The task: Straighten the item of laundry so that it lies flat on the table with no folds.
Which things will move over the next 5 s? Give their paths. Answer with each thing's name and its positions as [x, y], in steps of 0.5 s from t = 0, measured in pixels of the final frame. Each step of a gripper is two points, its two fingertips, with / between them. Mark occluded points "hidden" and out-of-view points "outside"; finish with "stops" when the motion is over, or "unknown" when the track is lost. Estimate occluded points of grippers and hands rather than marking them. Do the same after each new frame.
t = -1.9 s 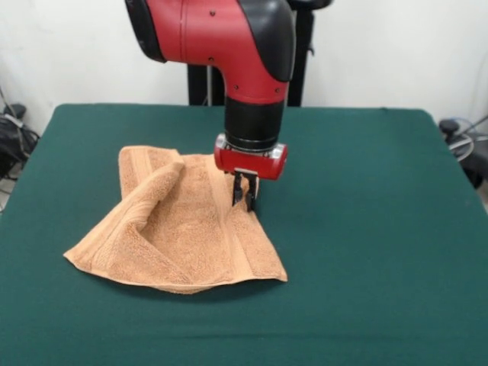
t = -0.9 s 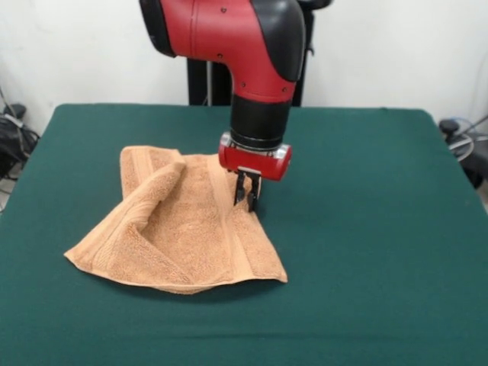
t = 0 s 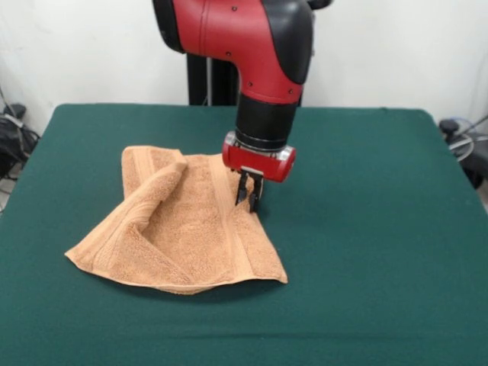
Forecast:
orange towel: [183, 224] [183, 224] [184, 224] [184, 224] [185, 224] [207, 223] [249, 222] [264, 218] [276, 215] [331, 198] [334, 198]
gripper: [248, 209]/[247, 209] [248, 209]/[248, 209] [249, 208]/[248, 208] [249, 208]/[249, 208] [249, 208]/[249, 208] [265, 212]/[264, 212] [316, 210]/[316, 209] [322, 199]/[322, 199] [331, 186]/[331, 186] [381, 151]/[380, 151] [365, 155]/[364, 155]

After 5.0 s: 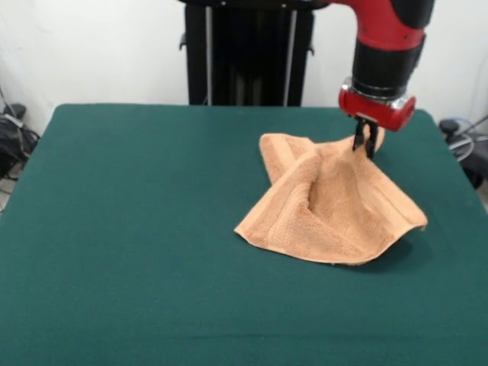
orange towel: [334, 198] [333, 199] [331, 200] [340, 157] [327, 133] [282, 124] [195, 136] [172, 124] [148, 99] [84, 83] [64, 84]
gripper: [365, 155]/[364, 155] [360, 159]/[359, 159] [355, 167]/[355, 166] [362, 101]/[361, 101] [362, 49]/[361, 49] [254, 59]/[254, 59] [176, 64]/[176, 64] [149, 38]/[148, 38] [129, 11]/[129, 11] outside outside

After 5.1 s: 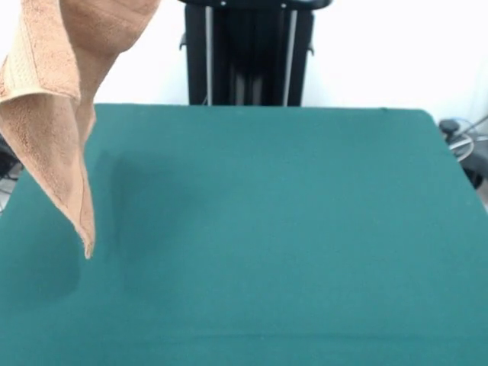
orange towel: [63, 85] [47, 133] [44, 165] [70, 175] [137, 185] [194, 201] [194, 223] [190, 228] stops
gripper: outside [37, 25]/[36, 25] [53, 73]/[53, 73] [98, 90]/[98, 90] [194, 98]/[194, 98] [251, 112]/[250, 112] [258, 154]/[228, 154] [251, 164]/[222, 163] [253, 157]/[224, 155] [274, 145]/[245, 142] [279, 158]/[252, 155]

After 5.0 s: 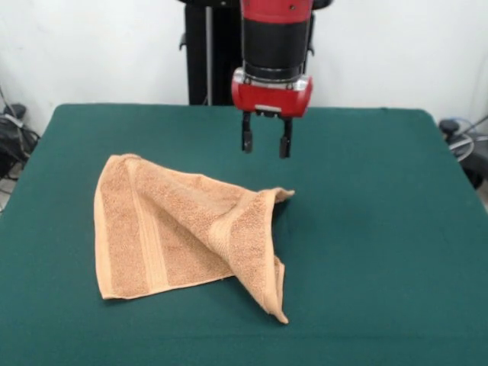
orange towel: [188, 230] [188, 230] [188, 230] [188, 231] [188, 231] [188, 232] [188, 232] [188, 232] [191, 231] [213, 223] [227, 215]
gripper: [279, 158]/[252, 154] [249, 168]/[224, 163] [244, 181]/[219, 175] [255, 197]/[229, 191] [251, 206]/[226, 200] [236, 223]/[212, 216] [228, 221]/[214, 217] [219, 219]/[219, 219] [221, 217]/[221, 217] [257, 197]/[257, 197] [272, 175]/[272, 175]

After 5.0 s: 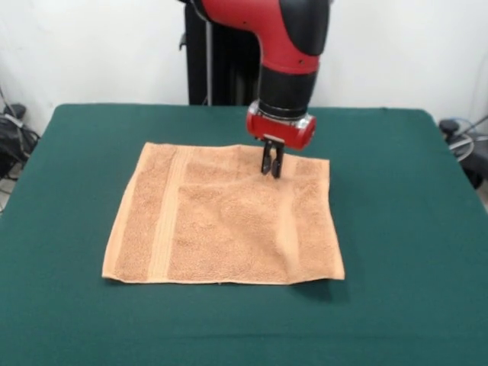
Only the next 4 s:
gripper: [272, 175]/[272, 175] [272, 170]/[272, 170] [282, 173]/[260, 165] [298, 144]/[274, 136] [300, 108]/[275, 100] [243, 135]/[218, 126] [236, 143]/[210, 134] [237, 138]/[210, 128] [235, 133]/[208, 123]

